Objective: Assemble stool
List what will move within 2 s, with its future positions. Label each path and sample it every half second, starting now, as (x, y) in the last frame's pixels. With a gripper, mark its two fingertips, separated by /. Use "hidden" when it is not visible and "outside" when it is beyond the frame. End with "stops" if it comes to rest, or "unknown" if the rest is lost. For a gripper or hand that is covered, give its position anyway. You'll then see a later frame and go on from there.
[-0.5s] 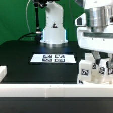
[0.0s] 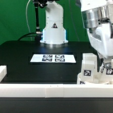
gripper: (104, 64)/(108, 67) (107, 64)/(106, 67) (108, 64)/(105, 68) (110, 52)/(109, 56) (110, 52)/(109, 57)

